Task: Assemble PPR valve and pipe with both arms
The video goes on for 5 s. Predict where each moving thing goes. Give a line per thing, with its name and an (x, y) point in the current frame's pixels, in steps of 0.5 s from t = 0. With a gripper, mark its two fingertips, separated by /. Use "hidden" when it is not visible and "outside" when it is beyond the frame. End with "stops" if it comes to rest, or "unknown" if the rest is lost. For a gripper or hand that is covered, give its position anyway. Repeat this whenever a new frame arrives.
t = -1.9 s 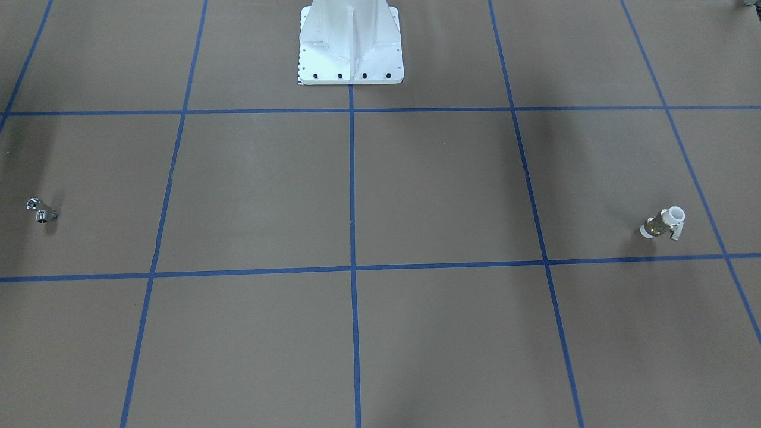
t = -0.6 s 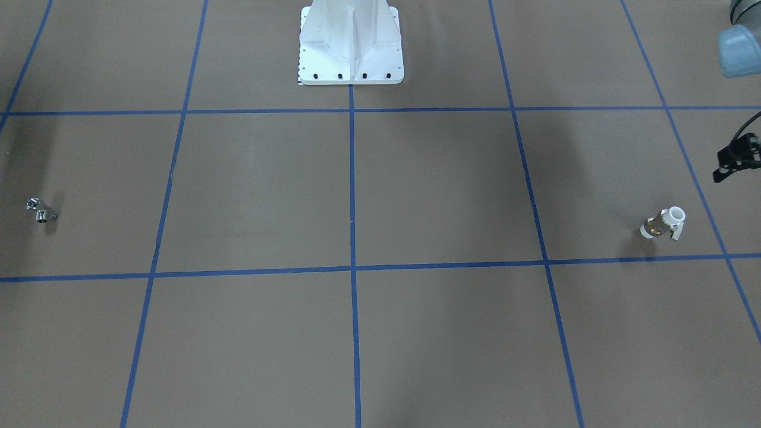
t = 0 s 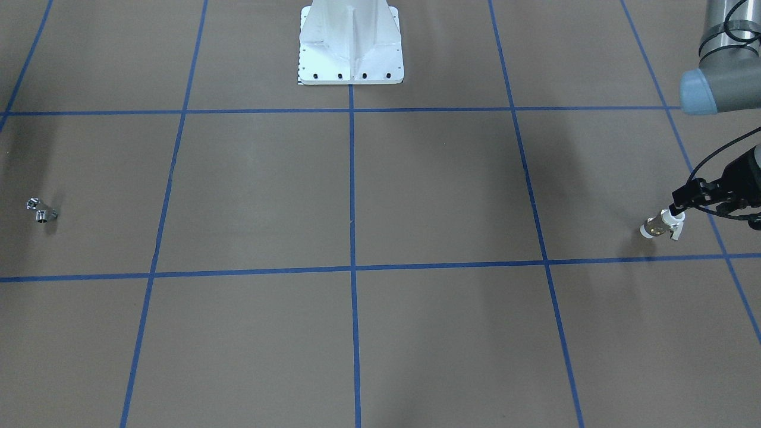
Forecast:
white and brass PPR valve: (662, 224) (662, 224) (662, 224) (662, 224) (660, 223) (639, 219) (621, 215) hidden hidden hidden (352, 213)
robot's left gripper: (718, 211)/(674, 210) (697, 218)/(656, 218) (691, 219)/(650, 218) (690, 219)/(648, 218) (678, 220)/(653, 220) (671, 219)/(650, 218) (618, 206)/(594, 207) (440, 198)/(416, 200) (378, 223)/(355, 224) (366, 217)/(345, 218) (363, 213)/(342, 213)

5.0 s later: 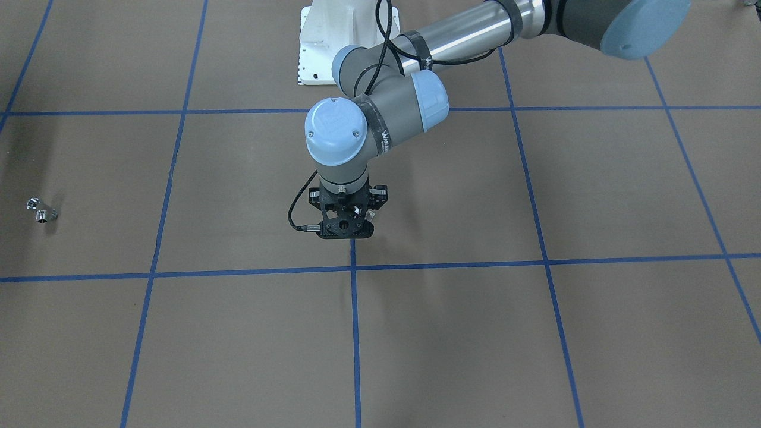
small chrome pipe fitting: (40, 210) (40, 210) (40, 210) (40, 210) (40, 210) (40, 210) (40, 210) (40, 210) (40, 213) (40, 219) (127, 221)
robot's left gripper: (363, 213)/(342, 213) (361, 210)/(340, 210) (368, 207)/(324, 206) (412, 199)/(362, 200) (513, 181)/(462, 178) (529, 171)/(477, 169) (527, 170)/(475, 168) (524, 169)/(472, 166) (524, 169)/(472, 166) (524, 168)/(473, 165) (549, 163)/(497, 156)
robot's right gripper: outside outside outside outside (8, 200)/outside (45, 201)/outside (63, 199)/(17, 211) (62, 201)/(23, 211) (54, 206)/(40, 209) (53, 210)/(39, 213) (85, 236)/(70, 239)

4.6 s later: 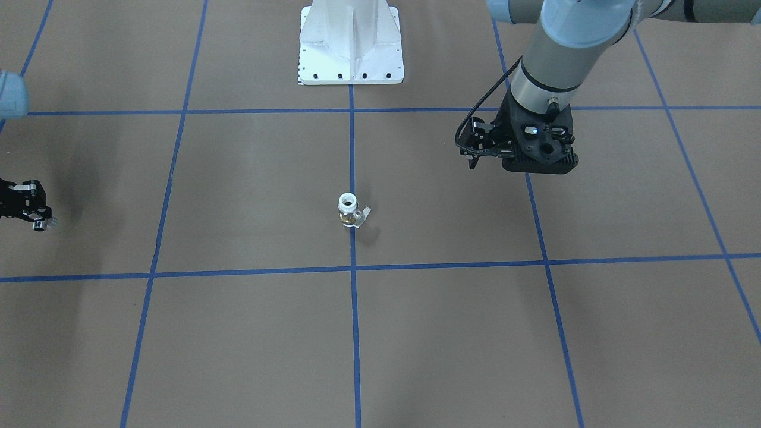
small chrome pipe fitting: (40, 220) (147, 221) (249, 222) hidden hidden hidden hidden hidden hidden hidden hidden
robot's left gripper: (525, 168)/(474, 165) (565, 164)/(513, 155) (641, 168)/(587, 157) (645, 167)/(591, 156) (642, 170)/(589, 159) (641, 171)/(588, 160) (640, 174)/(586, 163) stops
robot's right gripper: (52, 213)/(38, 217) (108, 237)/(92, 239) (265, 218)/(250, 217) (350, 192)/(335, 190) (359, 195)/(345, 193) stops

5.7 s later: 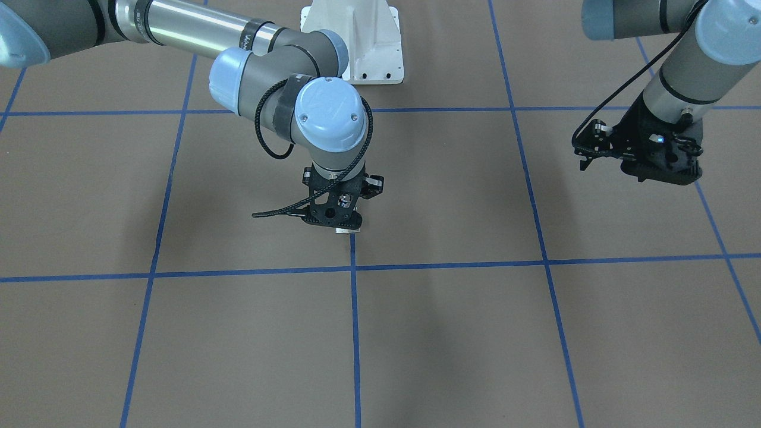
robot's left gripper: (638, 177)/(584, 166) (638, 177)/(584, 167) (638, 178)/(585, 168) (636, 181)/(583, 171) (636, 181)/(582, 171) (638, 181)/(584, 171) (707, 183)/(650, 171) outside outside outside outside
robot's right gripper: (352, 198)/(339, 197) (352, 198)/(339, 197) (352, 199)/(338, 197) (356, 199)/(333, 196) (368, 199)/(323, 193) (357, 190)/(307, 185) (183, 184)/(123, 187) outside outside outside outside

